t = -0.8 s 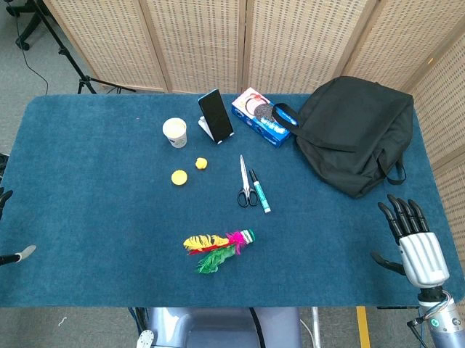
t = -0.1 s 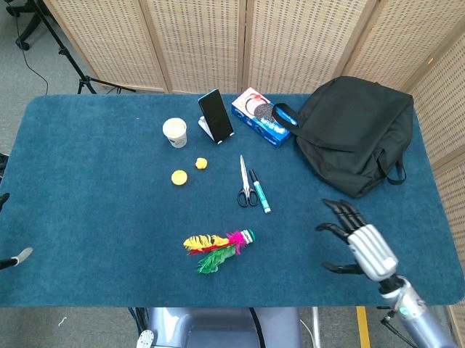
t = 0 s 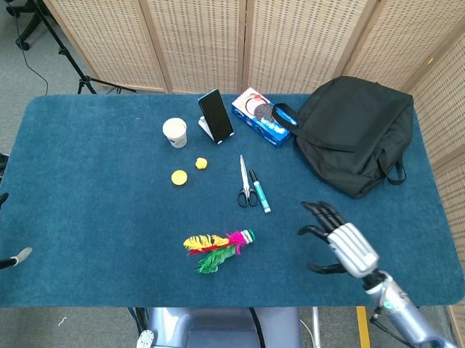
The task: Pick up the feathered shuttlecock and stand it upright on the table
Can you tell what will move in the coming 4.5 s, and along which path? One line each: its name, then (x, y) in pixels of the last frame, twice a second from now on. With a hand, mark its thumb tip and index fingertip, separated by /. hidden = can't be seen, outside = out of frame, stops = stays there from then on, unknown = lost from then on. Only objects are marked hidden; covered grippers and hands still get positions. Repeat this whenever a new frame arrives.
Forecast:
colorful feathered shuttlecock: (218, 248) (218, 248) (218, 248) (218, 248) (215, 249) (206, 242) (216, 230) (230, 228) (240, 231) (247, 236)
left robot hand: (31, 248)/(7, 194) (27, 247)/(3, 193) (24, 246)/(0, 192) (23, 246)/(0, 192) (22, 246)/(0, 192) (24, 247)/(0, 192) (27, 248)/(3, 193) stops
right robot hand: (308, 266)/(299, 233) (261, 264)/(251, 238) (221, 262)/(210, 241) (211, 258)/(202, 242) (209, 254)/(206, 247) (203, 247)/(202, 241) (218, 235)/(218, 228) (235, 232)/(234, 221) (248, 240)/(243, 207) (254, 253)/(245, 199)

